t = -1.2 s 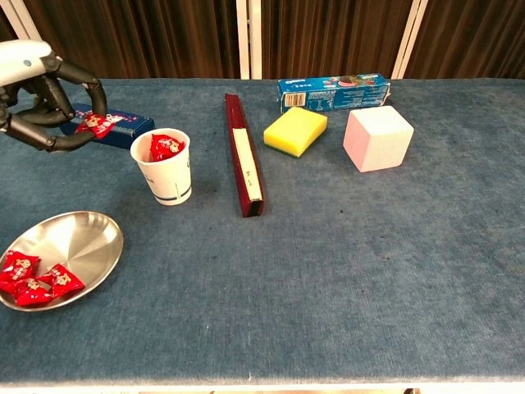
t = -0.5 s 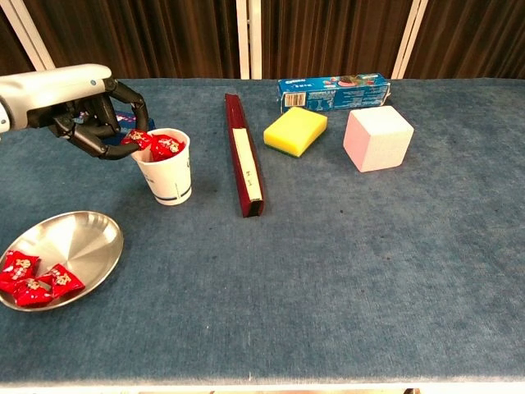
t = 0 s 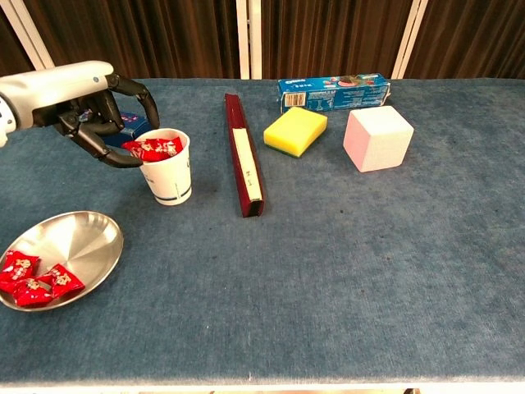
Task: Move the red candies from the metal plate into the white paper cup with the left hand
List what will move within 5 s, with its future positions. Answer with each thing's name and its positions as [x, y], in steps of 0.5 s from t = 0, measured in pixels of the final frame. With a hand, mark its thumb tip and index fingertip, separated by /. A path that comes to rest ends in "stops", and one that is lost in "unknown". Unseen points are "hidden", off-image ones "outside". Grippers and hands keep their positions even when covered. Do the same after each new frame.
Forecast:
red wrapped candy: [17, 269] [17, 269] [17, 269] [20, 268] [27, 265] [32, 262] [76, 168] [133, 125] [154, 133] stops
red wrapped candy: [30, 292] [30, 292] [30, 292] [30, 292] [35, 293] [43, 292] stops
red wrapped candy: [61, 281] [61, 281] [61, 281] [61, 280] [65, 279] [69, 276] stops
black and white robot hand: [139, 163]/[155, 126] [81, 181]/[100, 137] [31, 228]/[54, 178] [8, 284]/[33, 234] [15, 283]/[34, 248] [26, 270]/[35, 247] [74, 172]/[78, 153] [131, 127]/[133, 110] [154, 137]/[156, 121] [152, 142]/[158, 120] [130, 122]/[144, 98]

